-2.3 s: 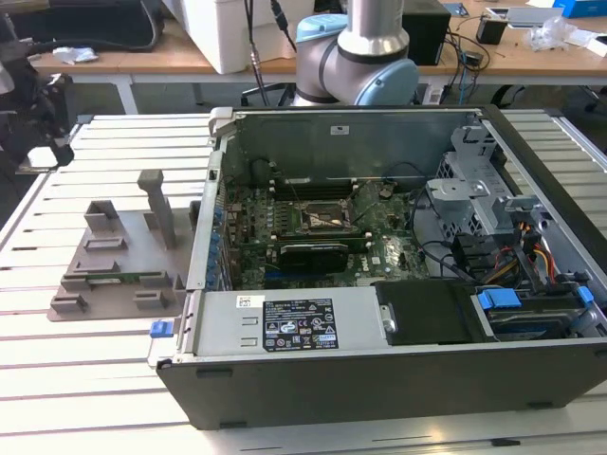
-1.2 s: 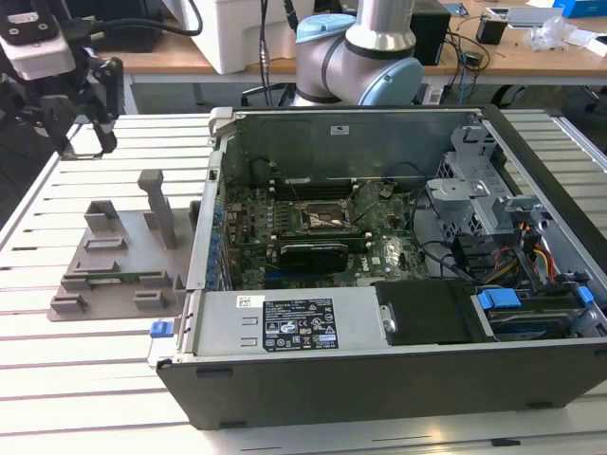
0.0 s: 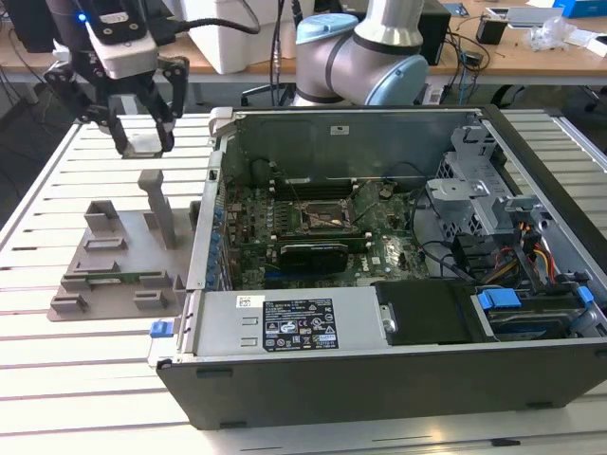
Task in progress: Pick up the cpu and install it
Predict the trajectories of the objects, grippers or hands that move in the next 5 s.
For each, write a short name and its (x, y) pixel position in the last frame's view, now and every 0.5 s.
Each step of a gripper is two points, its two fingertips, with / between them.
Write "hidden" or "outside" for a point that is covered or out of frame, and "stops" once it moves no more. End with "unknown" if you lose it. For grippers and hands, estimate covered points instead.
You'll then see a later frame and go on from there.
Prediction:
square silver CPU: (143, 146) (169, 145) (185, 145) (201, 145) (218, 148) (235, 154) (251, 157) (263, 162) (272, 166) (280, 170) (288, 173)
gripper: (160, 148)/(122, 150) (186, 147)/(148, 149) (201, 147)/(164, 149) (218, 147)/(180, 148) (231, 149)/(193, 151) (247, 156)/(211, 157) (263, 160)/(228, 160) (273, 163)/(239, 164) (285, 168)/(252, 169) (293, 172)/(260, 173) (299, 176)/(266, 176)

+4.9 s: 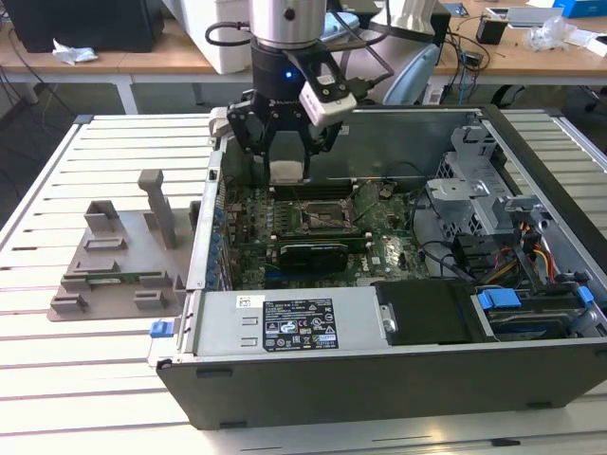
square silver CPU: (286, 173) (296, 177) (305, 181) (314, 185) (323, 190) (327, 190) (330, 191) stops
gripper: (298, 175)/(265, 175) (304, 180)/(272, 180) (318, 183)/(287, 183) (326, 187)/(296, 187) (329, 191)/(300, 192) (338, 195)/(309, 195) (342, 195)/(314, 195) stops

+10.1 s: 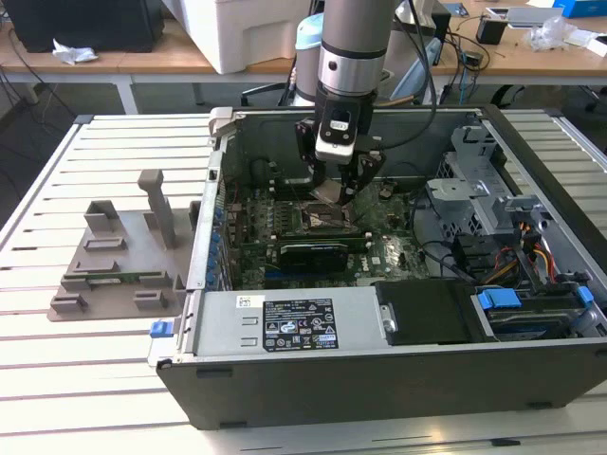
gripper: (338, 201)/(315, 188) (337, 201)/(316, 187) (336, 202)/(317, 186) (336, 202)/(317, 186) (335, 204)/(318, 188) (334, 206)/(319, 189) (332, 206)/(320, 188) (330, 206)/(320, 188) (328, 206)/(321, 187) (326, 206)/(322, 187) (325, 210)/(322, 191)

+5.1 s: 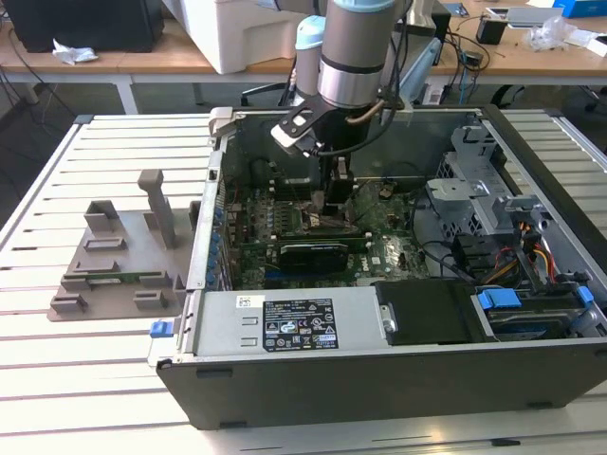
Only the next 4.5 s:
square silver CPU: (325, 202) (325, 205) (324, 207) (323, 209) (323, 209) (323, 211) stops
gripper: (325, 212)/(322, 193) (324, 215)/(321, 196) (323, 217)/(320, 199) (323, 219)/(320, 200) (322, 218)/(319, 200) (322, 220)/(319, 202) stops

